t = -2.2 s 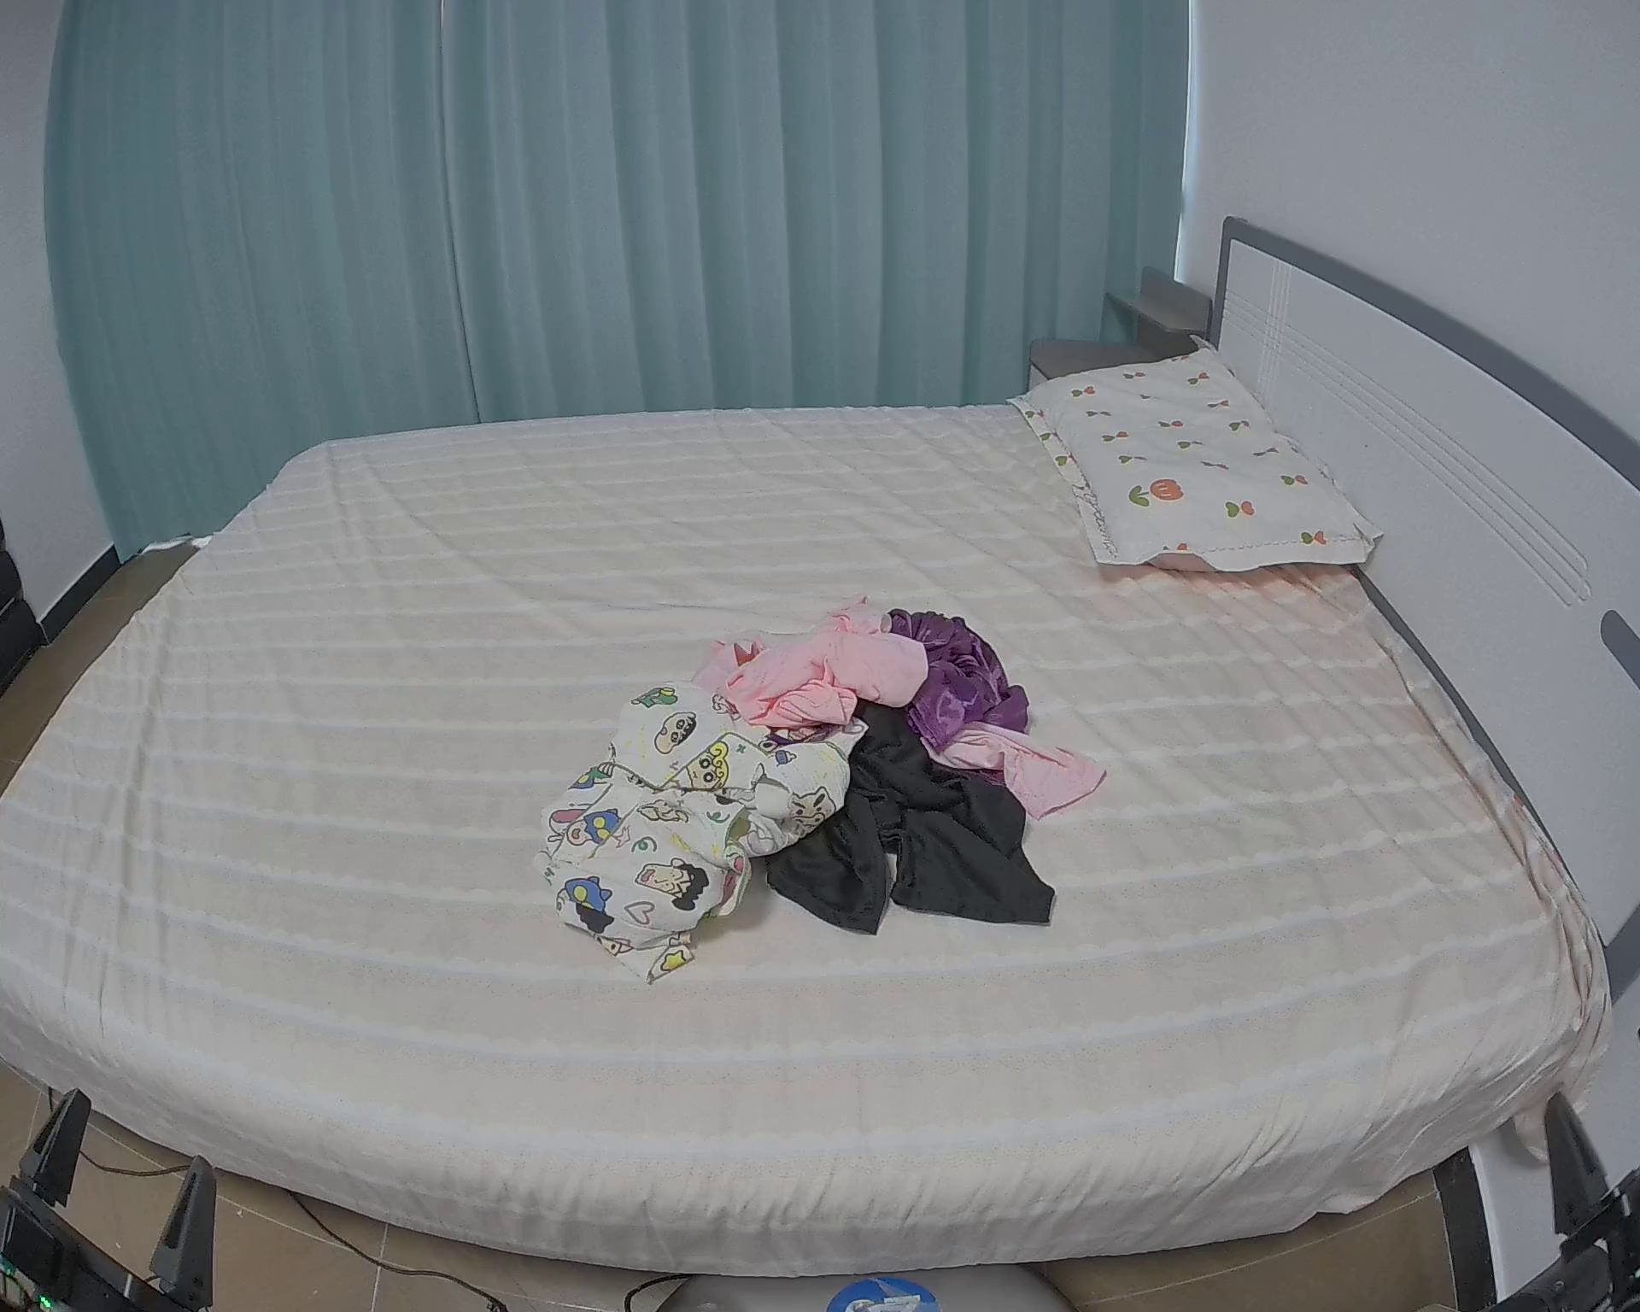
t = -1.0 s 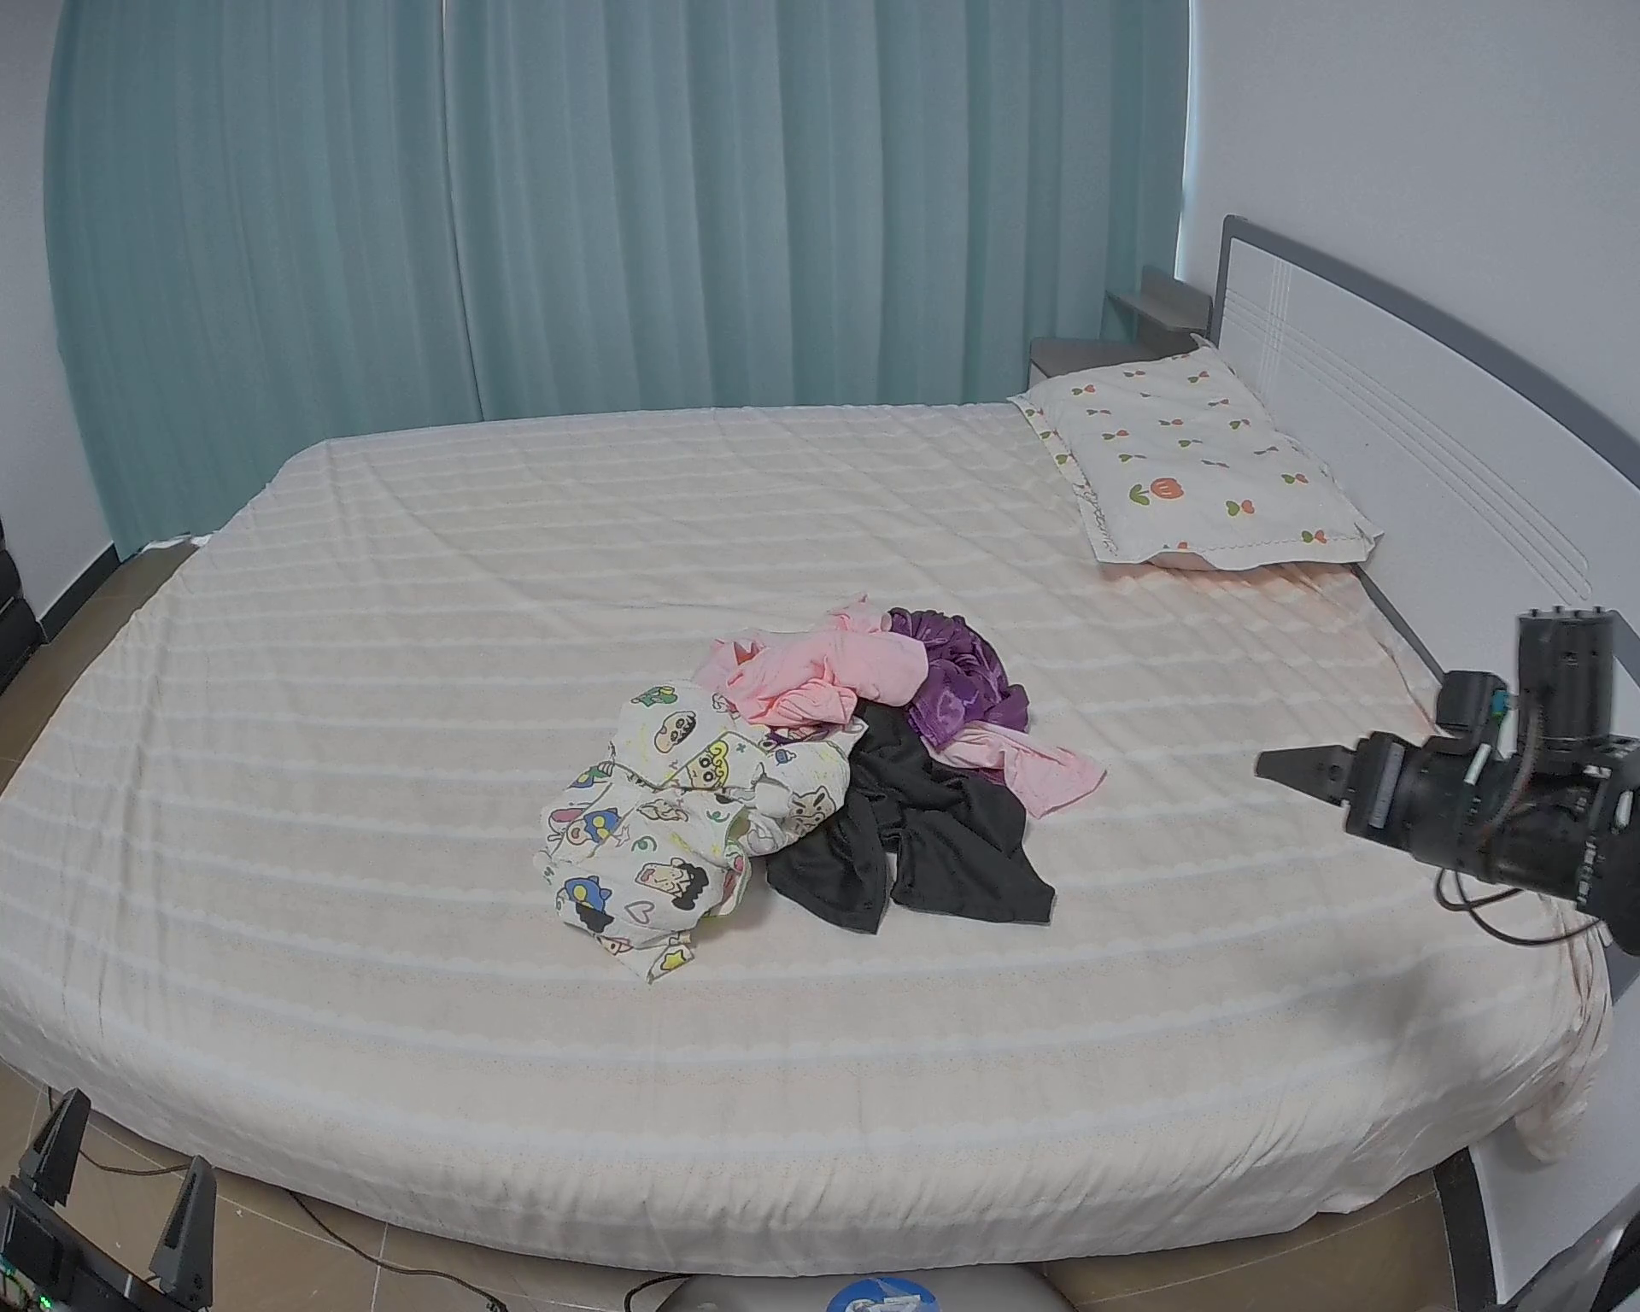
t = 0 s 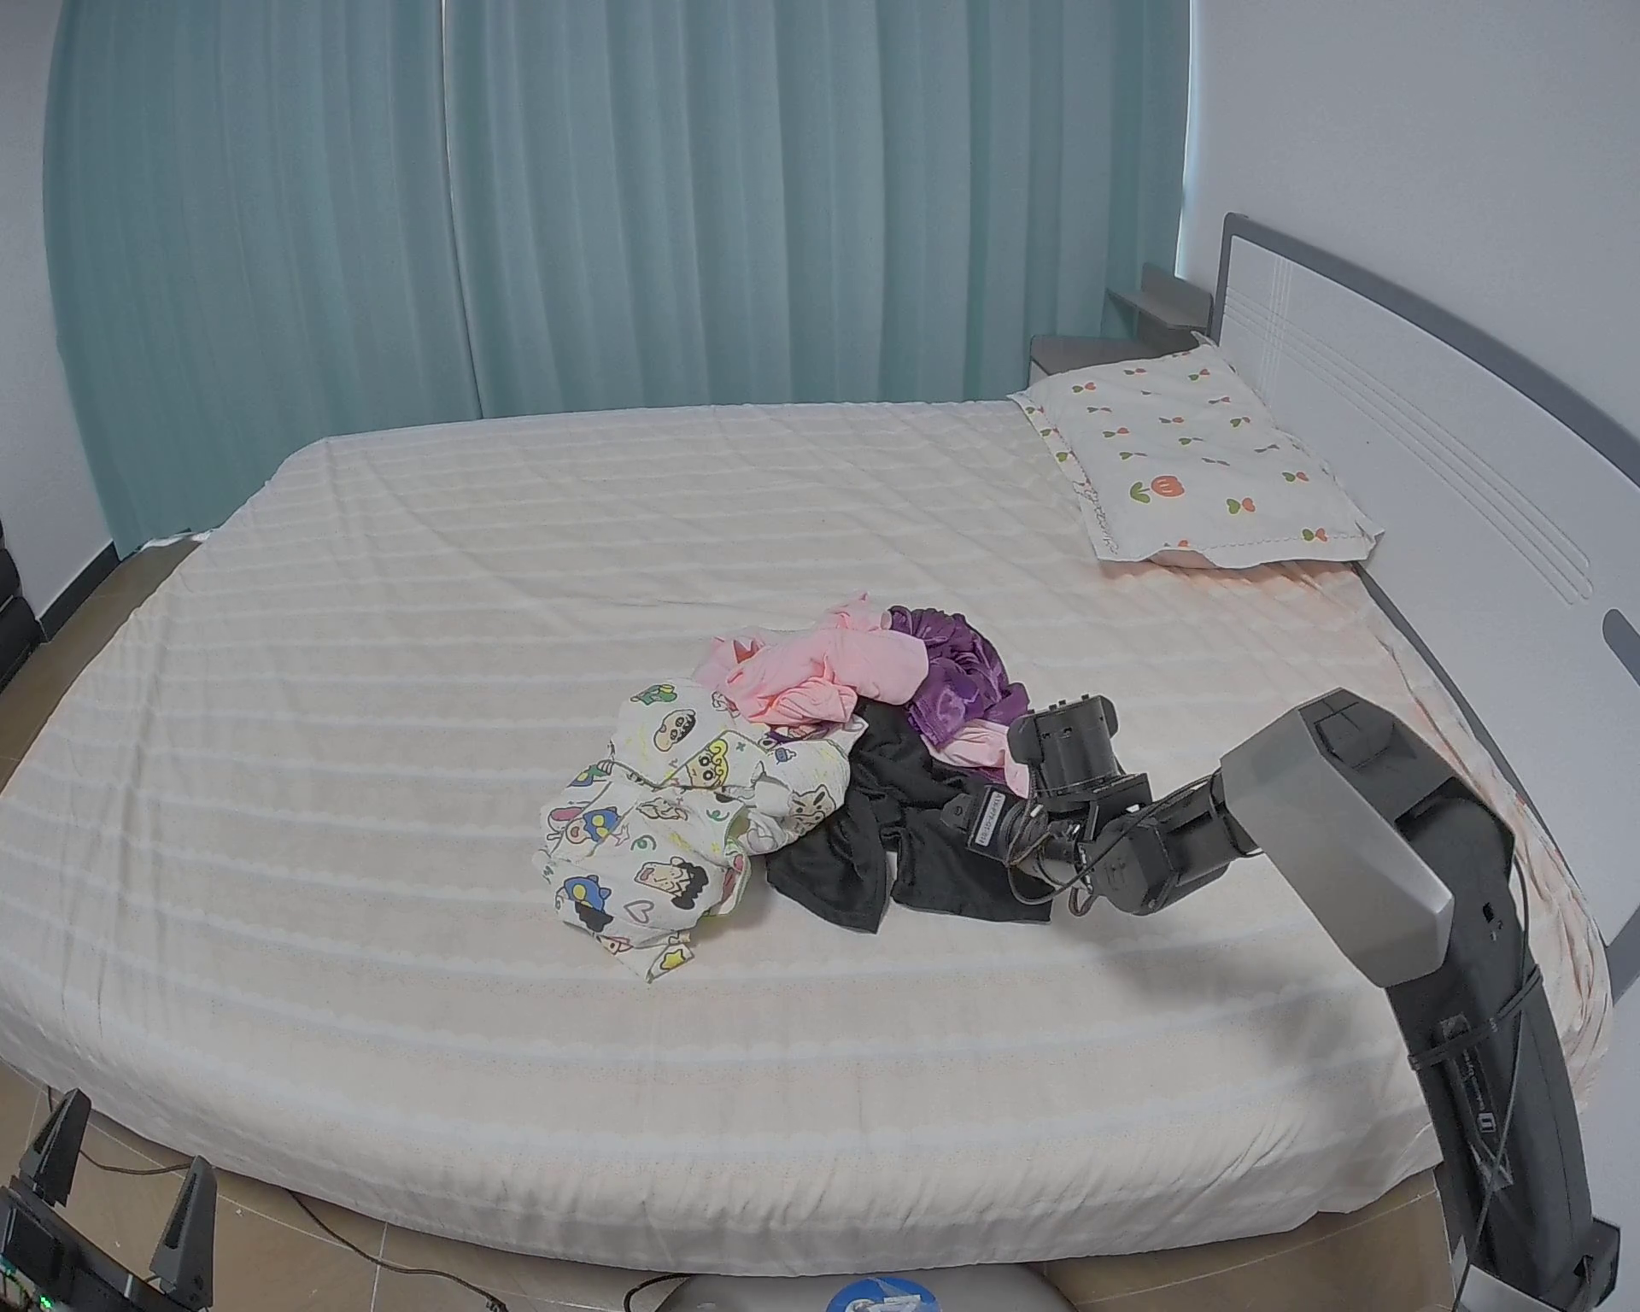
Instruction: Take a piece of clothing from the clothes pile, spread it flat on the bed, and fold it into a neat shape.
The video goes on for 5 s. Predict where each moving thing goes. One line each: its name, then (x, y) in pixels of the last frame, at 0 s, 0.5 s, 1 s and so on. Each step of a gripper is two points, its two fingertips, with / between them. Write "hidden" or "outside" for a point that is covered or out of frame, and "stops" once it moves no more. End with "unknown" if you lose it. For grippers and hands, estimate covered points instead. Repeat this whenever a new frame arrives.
black T-shirt: (907, 820) (907, 820) (923, 829) (940, 839) (956, 848) (961, 858) stops
robot's left gripper: (84, 1095)/(201, 1161) (84, 1095)/(201, 1161) (83, 1095)/(200, 1160) (82, 1094)/(200, 1160) (12, 953)/(117, 1020) (202, 833)/(326, 852) (511, 851)/(652, 836) (715, 860)/(836, 827) (778, 895)/(889, 863) (787, 890)/(891, 857) (820, 895)/(826, 892)
robot's right gripper: (956, 810)/(1048, 845) (952, 836)/(997, 852) (982, 846)/(988, 849) (1039, 875)/(1044, 880) (1115, 888)/(1119, 892) (1123, 887)/(1127, 891) (1123, 885)/(1126, 889) (1119, 889)/(1122, 893) stops

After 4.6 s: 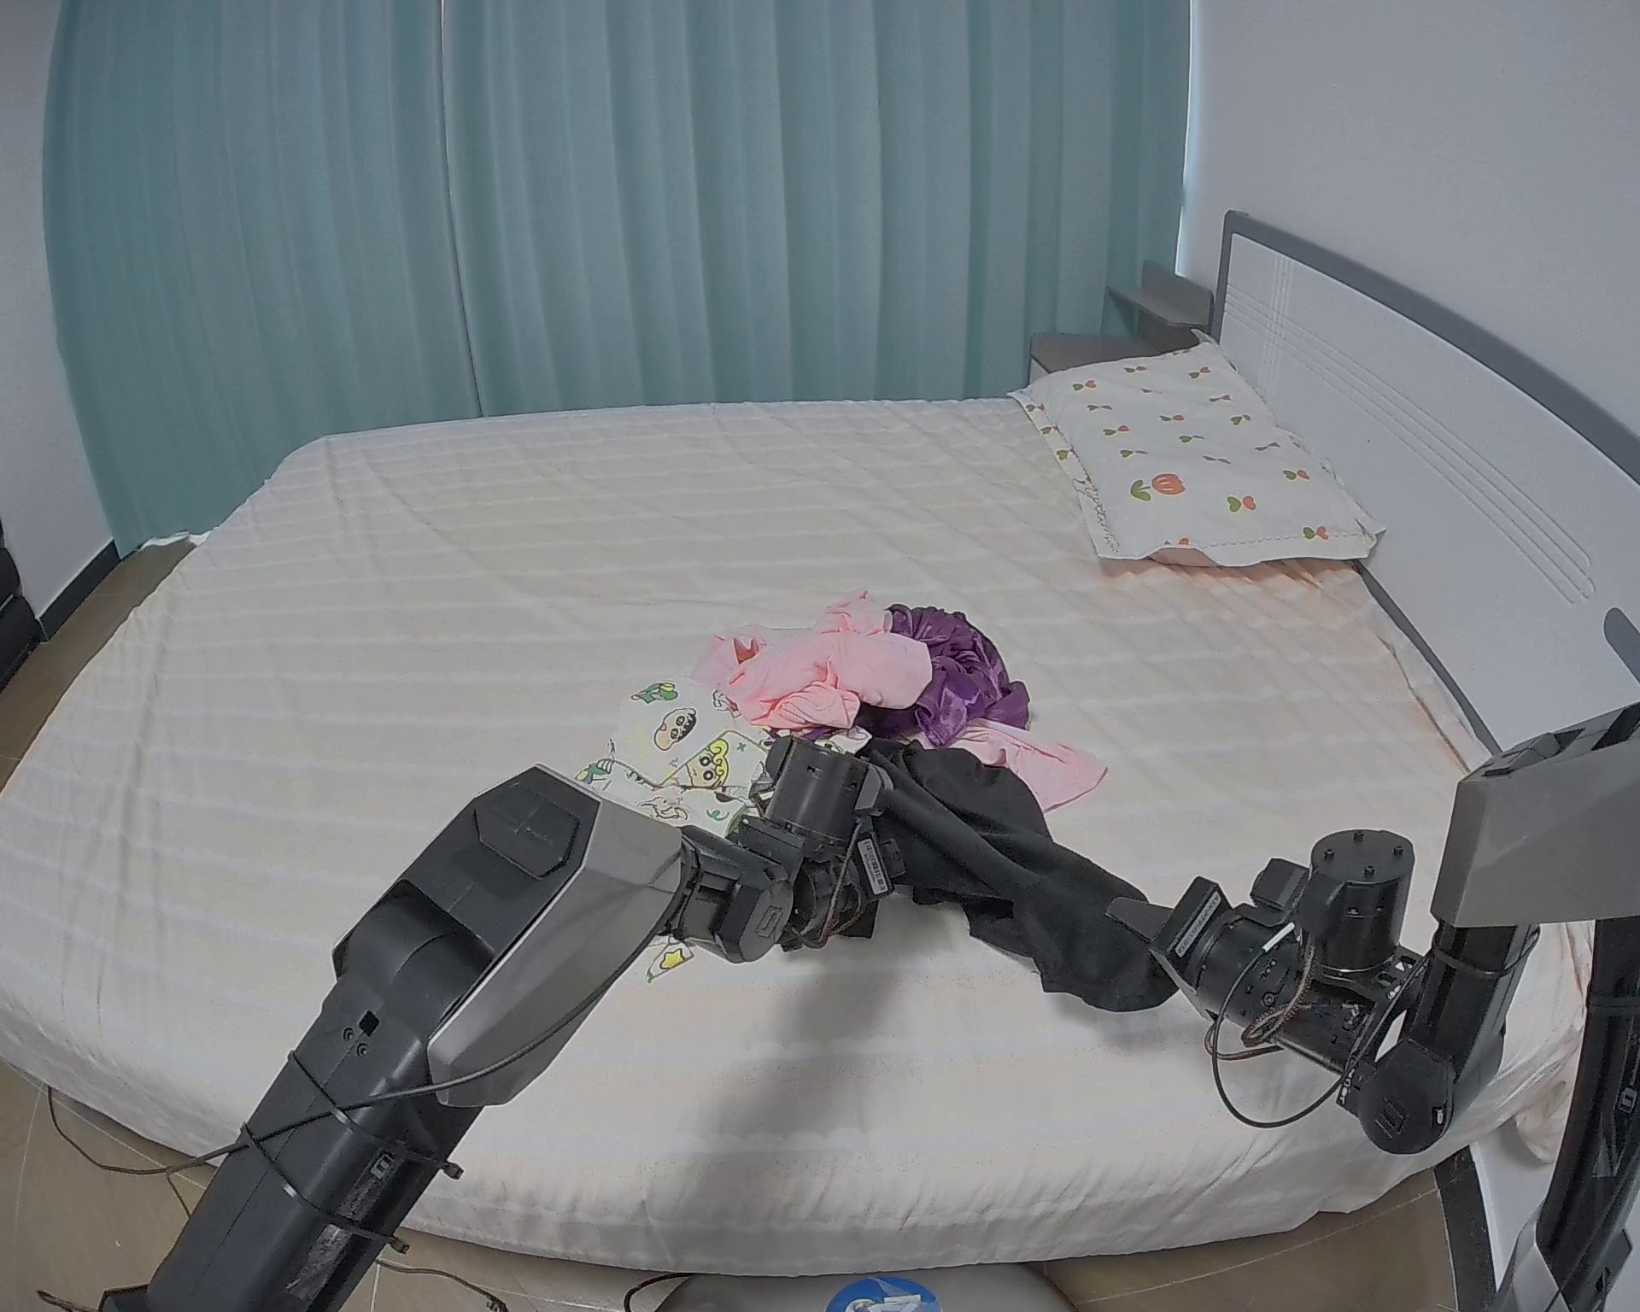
black T-shirt: (961, 864) (974, 859) (981, 856) (966, 855) (950, 854) (935, 851) (920, 838) (917, 827) (924, 832) (925, 845) (913, 849)
robot's left gripper: (789, 888)/(881, 857) (816, 889)/(821, 886) (803, 831)/(808, 827) (703, 646)/(709, 638) (669, 743)/(673, 735) (673, 783)/(676, 775) (647, 771)/(650, 763) (624, 736)/(627, 727) (632, 744)/(635, 735) (609, 712)/(612, 704) (583, 676)/(585, 667)
robot's right gripper: (1119, 901)/(1122, 905) (1122, 900)/(1125, 905) (1151, 819)/(1154, 824) (1240, 494)/(1241, 500) (1148, 650)/(1150, 655) (1124, 678)/(1126, 682) (1121, 676)/(1124, 681) (1134, 658)/(1137, 662) (1080, 698)/(1083, 703) (1059, 678)/(1062, 682) (1030, 631)/(1034, 635)

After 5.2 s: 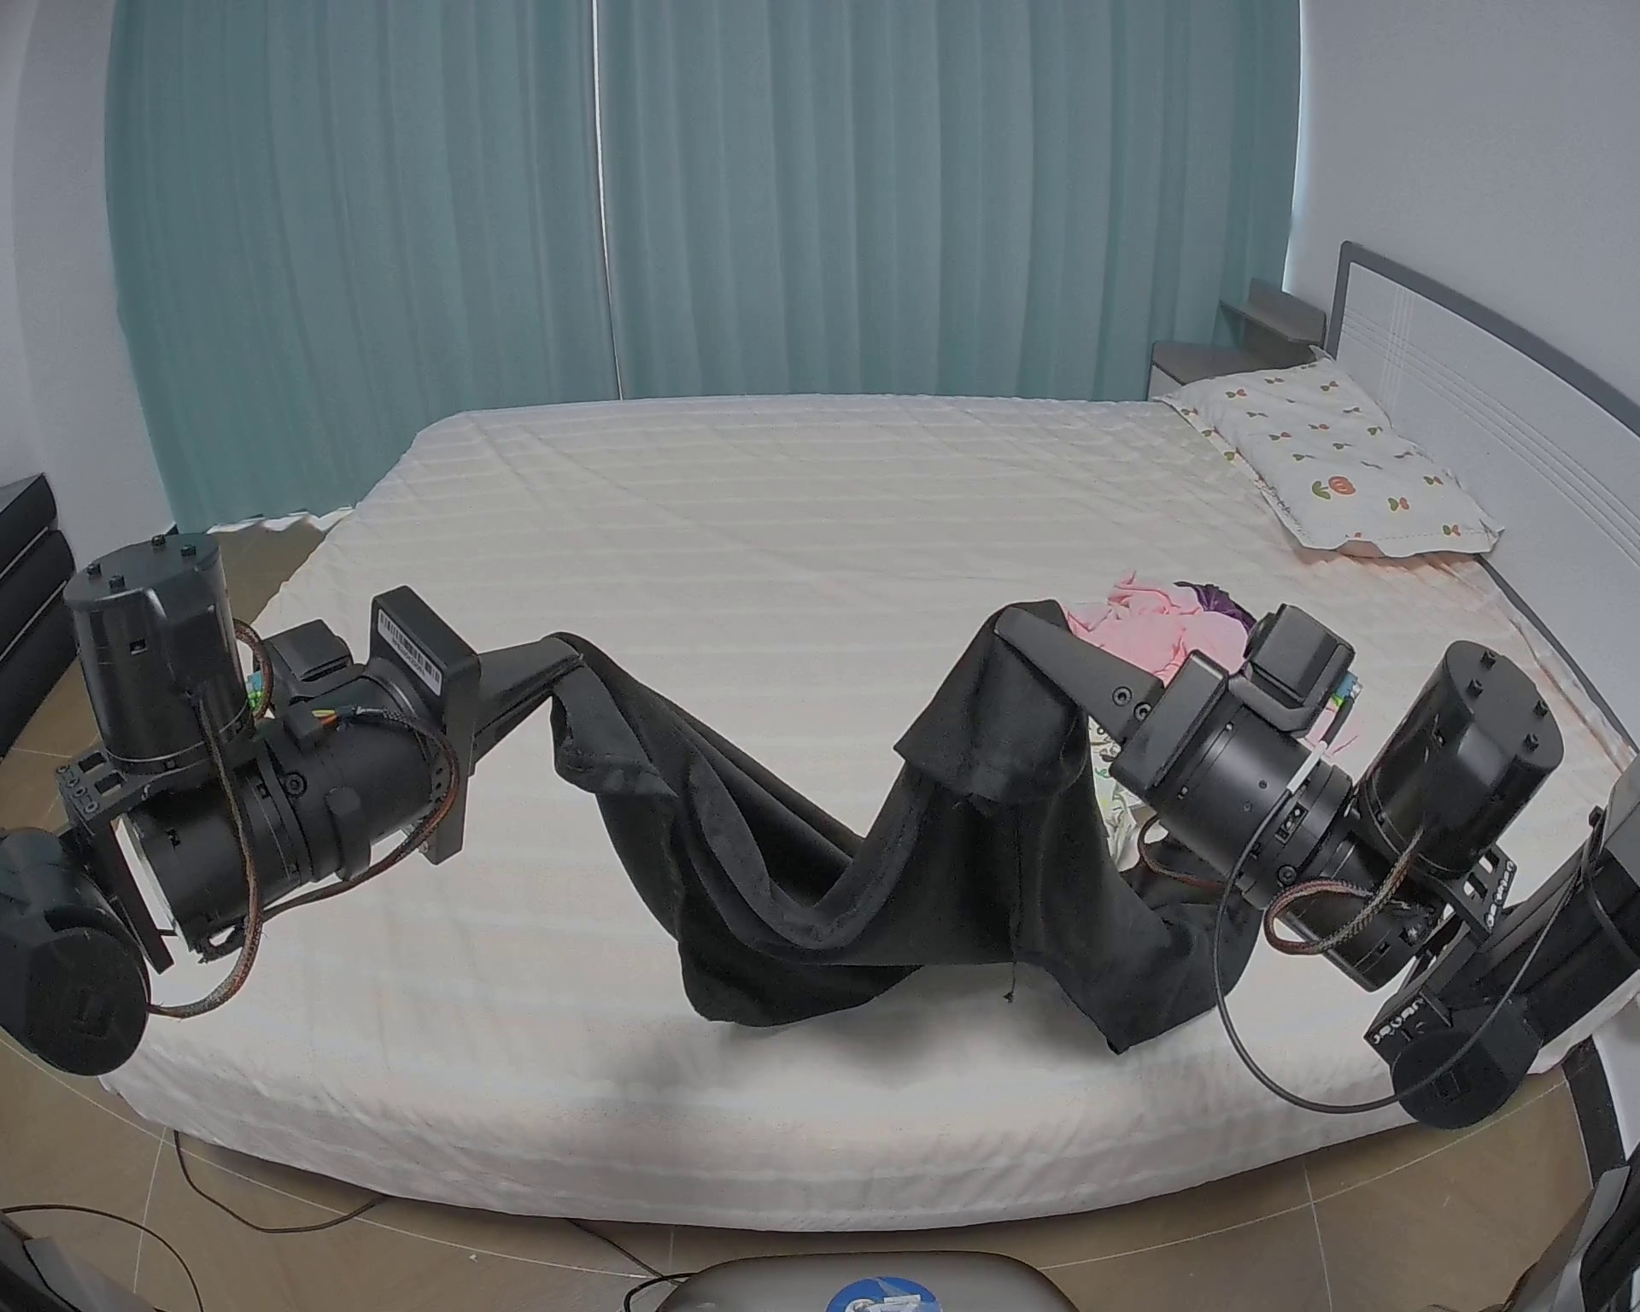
black T-shirt: (907, 848) (909, 842) (917, 864) (931, 924) (961, 894) (1001, 838) (989, 832) (952, 897) (936, 972) (922, 1033) (922, 1033)
robot's left gripper: (566, 660)/(568, 651) (556, 648)/(558, 639) (558, 654)/(560, 644) (635, 789)/(639, 781) (655, 736)/(658, 725) (636, 584)/(639, 573) (694, 607)/(697, 598) (687, 615)/(690, 608) (677, 708)/(699, 654) (644, 771)/(691, 662) (629, 874)/(690, 769)
robot's right gripper: (1013, 606)/(1016, 610) (1032, 558)/(1035, 563) (1041, 594)/(1044, 599) (1096, 782)/(1099, 784) (1295, 668)/(1292, 671) (1312, 305)/(1312, 313) (1179, 382)/(1183, 387) (1111, 448)/(1115, 453) (1048, 532)/(1084, 560) (1042, 709)/(1121, 756) (1098, 722)/(1172, 777)

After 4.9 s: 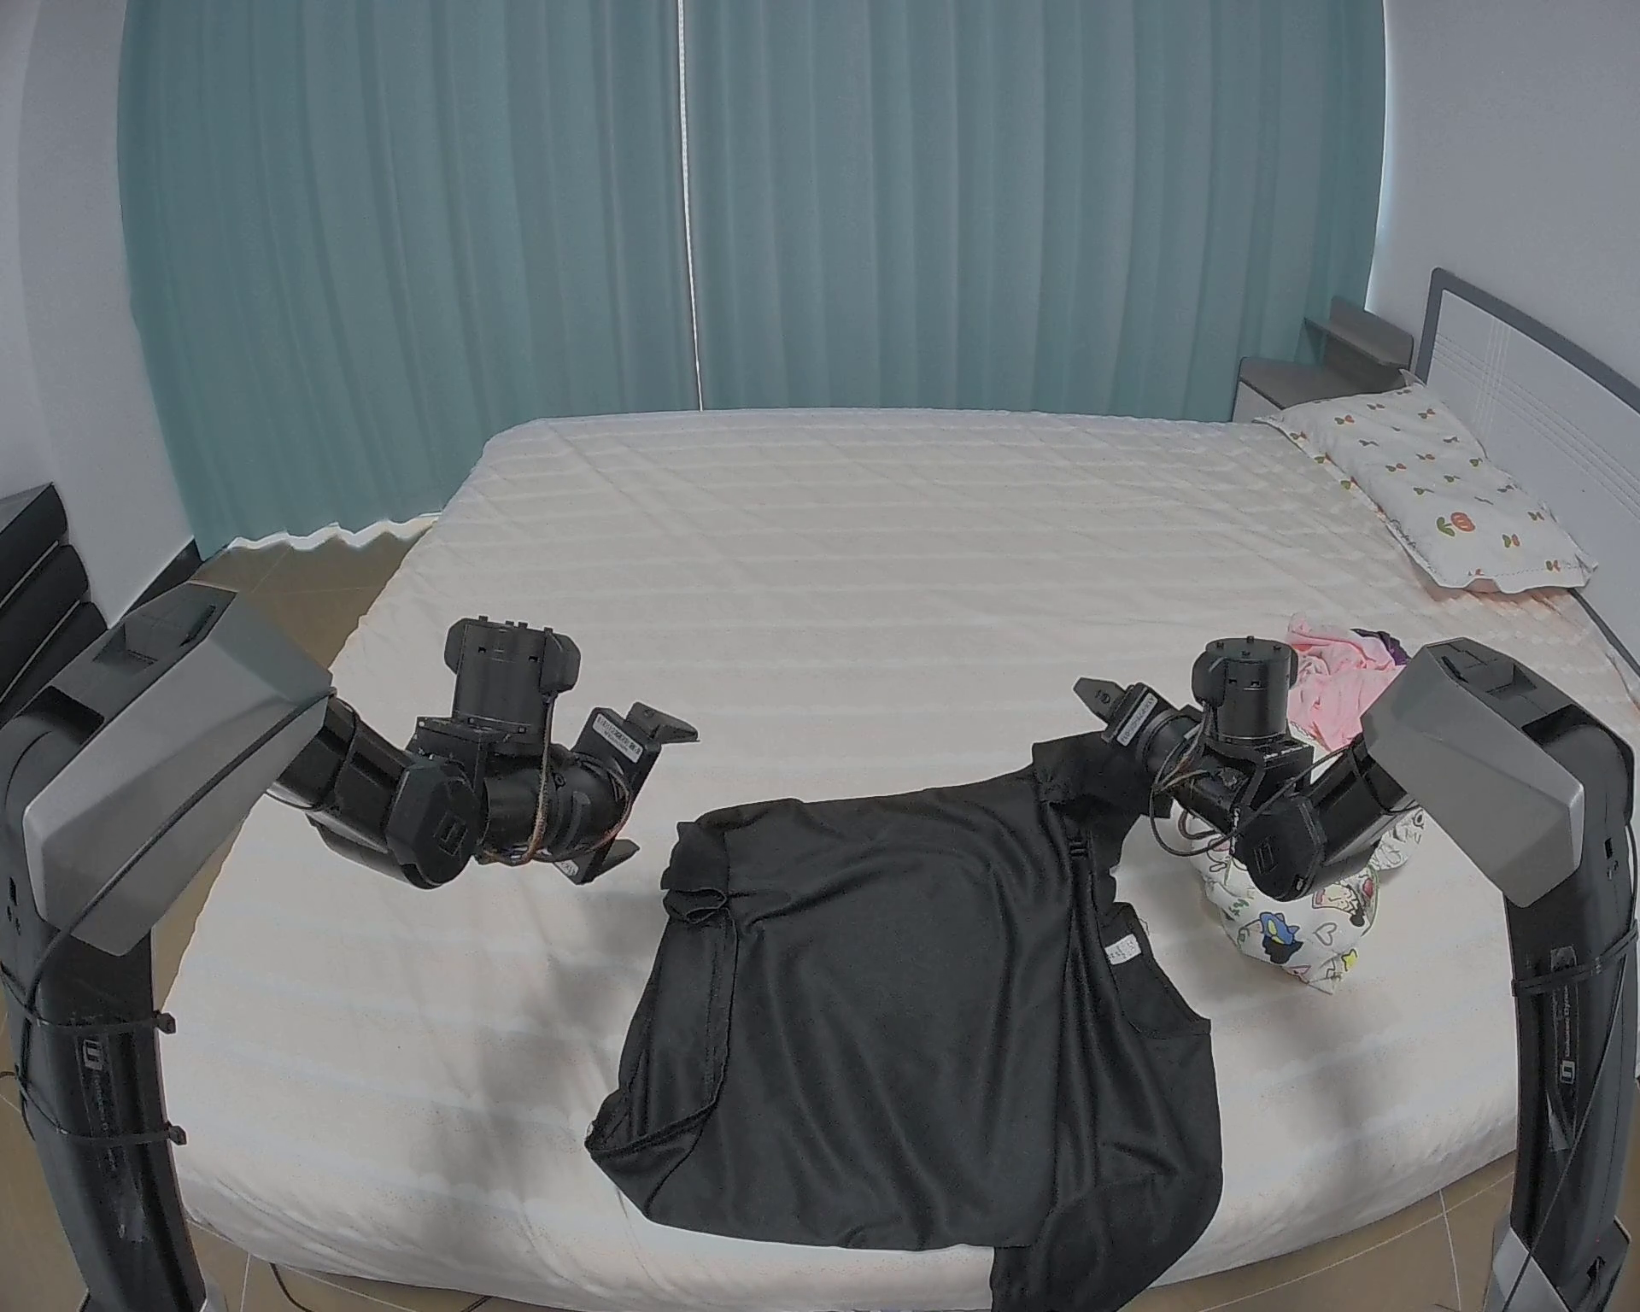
black T-shirt: (922, 1033) (922, 1033) (922, 1033) (921, 1004) (920, 984) (920, 979) (920, 974) (907, 969) (894, 971) stops
robot's left gripper: (631, 848)/(689, 743) (609, 997)/(683, 897) (586, 1058)/(664, 965) (589, 1080)/(672, 992) (569, 1057)/(658, 976) (587, 1068)/(692, 1011) (610, 1054)/(619, 1051) (520, 1092)/(526, 1090) (467, 1111)/(473, 1110) (441, 1099)/(447, 1097) (436, 1097)/(442, 1095)
robot's right gripper: (1093, 693)/(1166, 752) (1103, 755)/(1169, 820) (1142, 788)/(1203, 864) (1171, 914)/(1234, 980) (1153, 932)/(1219, 995) (1139, 929)/(1206, 990) (1137, 932)/(1204, 993) (1150, 943)/(1218, 1001) (1163, 996)/(1239, 1034) (1127, 1029)/(1209, 1056) (1169, 1045)/(1174, 1046)

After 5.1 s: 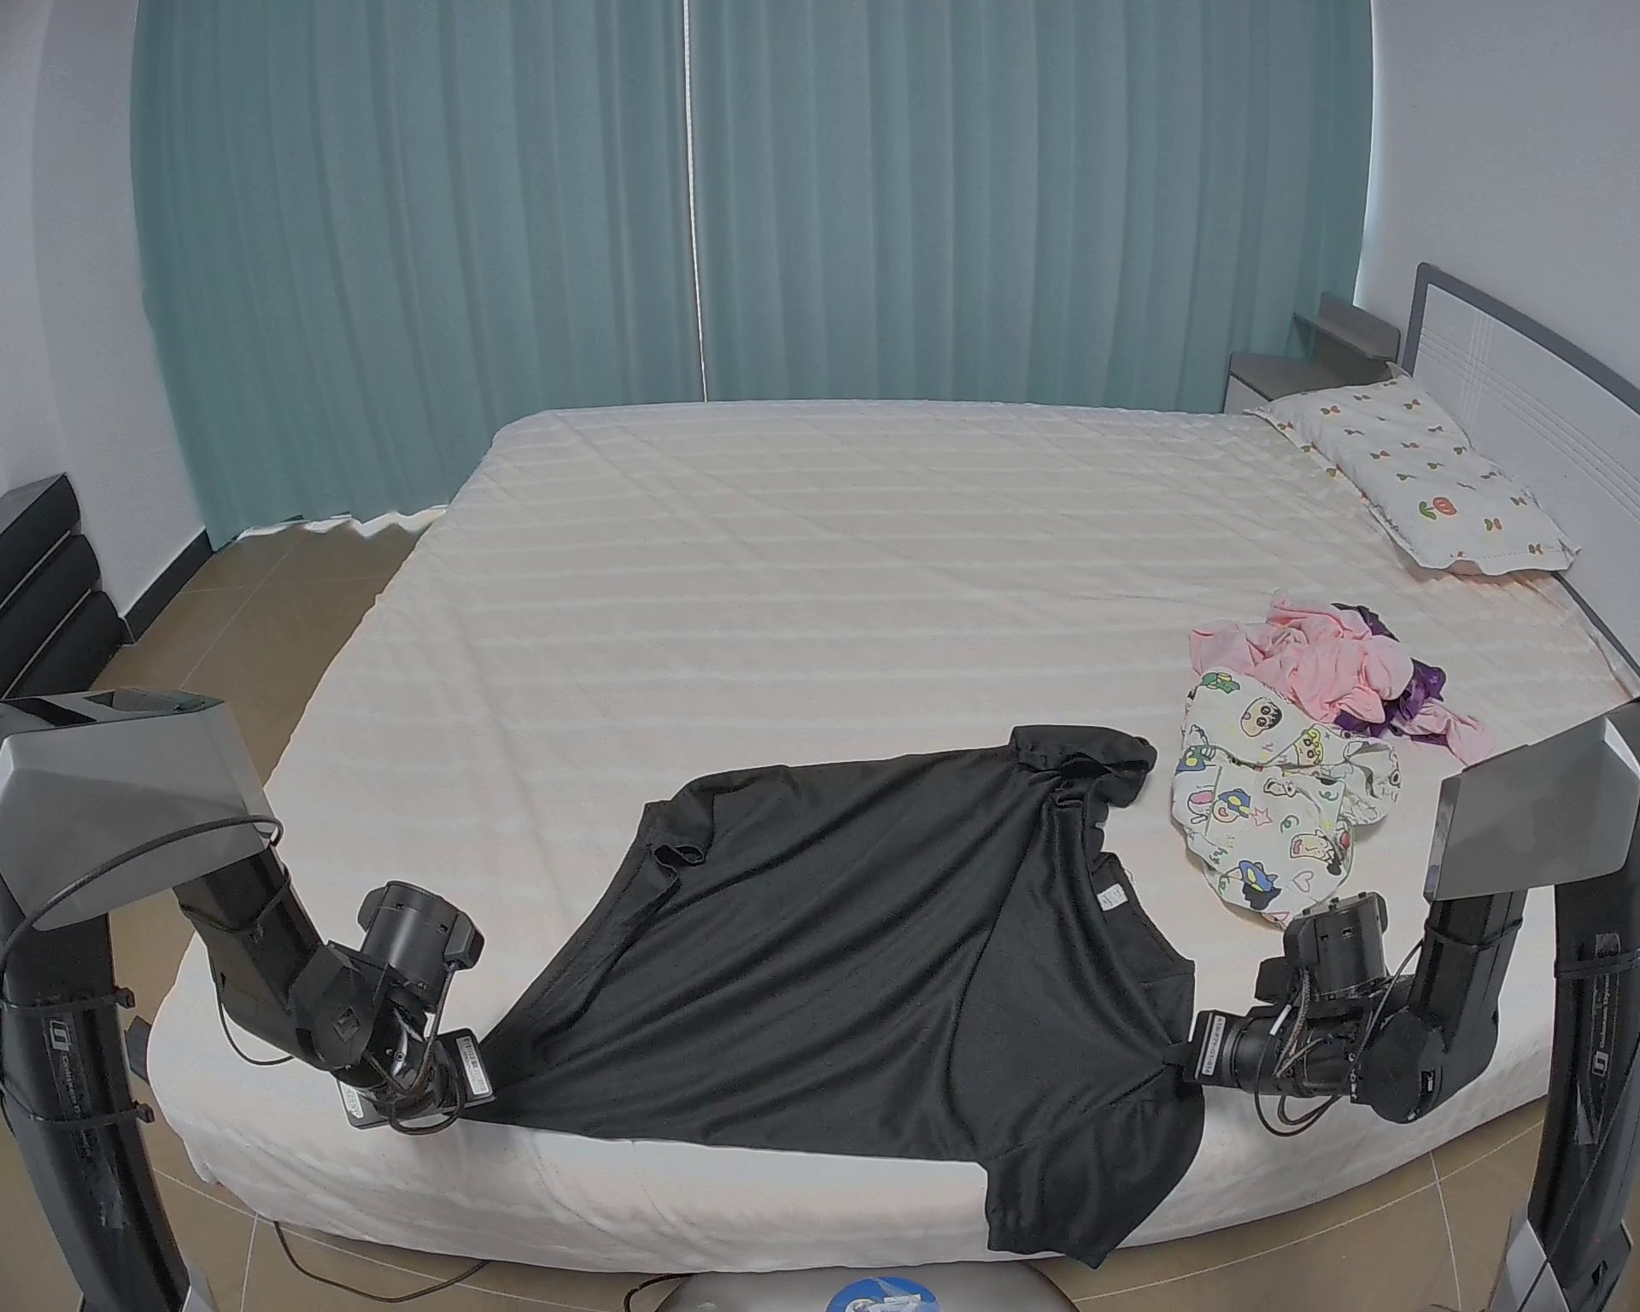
black T-shirt: (887, 974) (887, 984) (884, 994) (879, 1002) (879, 1002) (879, 1019) (879, 1037) stops
robot's left gripper: (435, 1098)/(441, 1096) (418, 1148)/(424, 1148) (424, 1173)/(431, 1173) (390, 1151)/(507, 1138) (457, 989)/(555, 929) (532, 832)/(619, 754) (600, 854)/(683, 787) (624, 860)/(643, 847) (591, 820)/(596, 818) (564, 854)/(648, 793) (620, 873)/(682, 844)
robot's right gripper: (1179, 1044)/(1184, 1045) (1253, 1028)/(1257, 1029) (1252, 1038)/(1257, 1039) (1210, 1011)/(1291, 1028) (1208, 995)/(1286, 1019) (1190, 1004)/(1269, 1024) (1175, 1028)/(1255, 1044) stops

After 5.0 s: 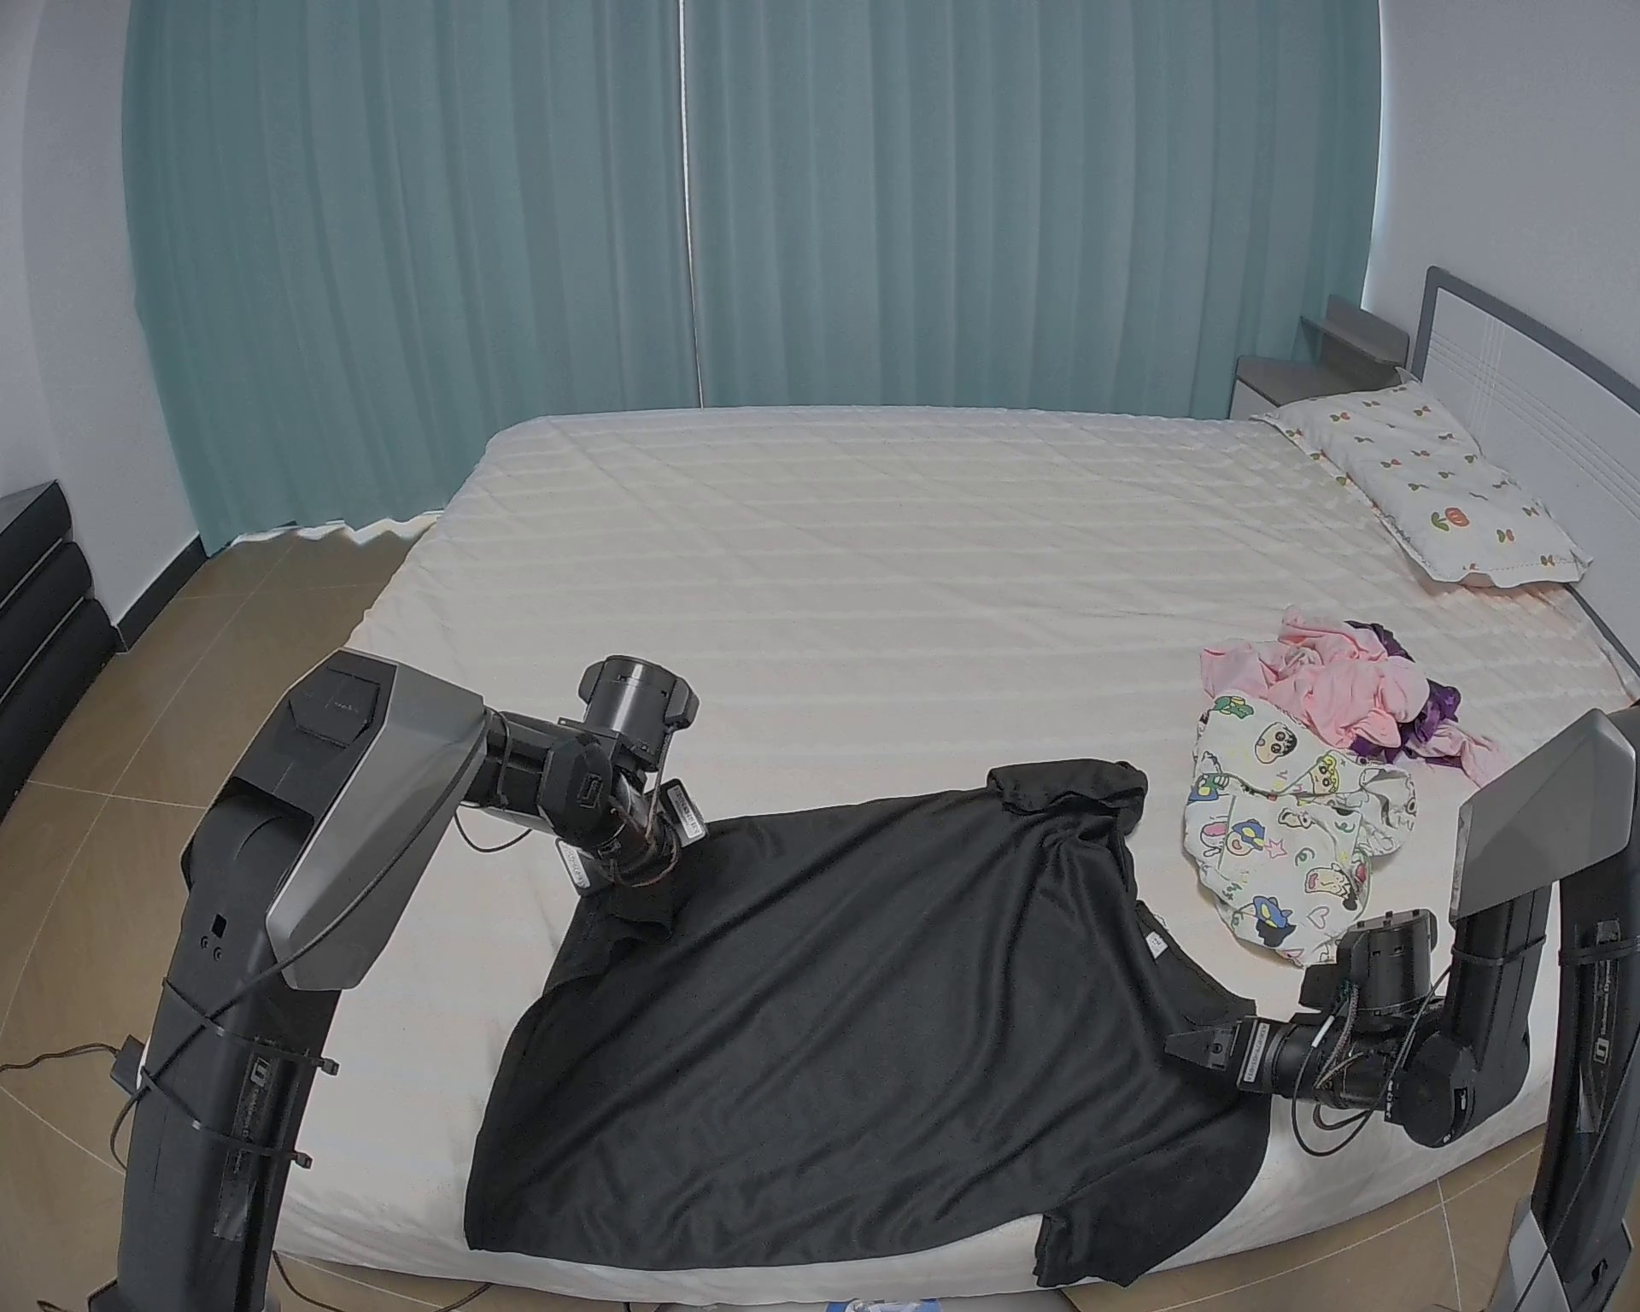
black T-shirt: (879, 1040) (874, 1038) (851, 1025) (851, 1029) (851, 1030) (851, 1030) (851, 1030) (852, 1026) (861, 1012) stops
robot's left gripper: (620, 873)/(682, 844) (608, 823)/(614, 820) (547, 762)/(552, 759) (508, 798)/(592, 748) (531, 859)/(609, 790) (549, 935)/(614, 847) stops
robot's right gripper: (1173, 1036)/(1254, 1052) (1174, 1038)/(1254, 1053) (1171, 1038)/(1252, 1053) (1172, 1017)/(1251, 1034) (1182, 968)/(1255, 997) (1145, 847)/(1221, 892) (1081, 778)/(1153, 835) (1107, 769)/(1111, 773) (1111, 702)/(1125, 714) (1110, 671)/(1176, 729) (1114, 736)/(1186, 793)

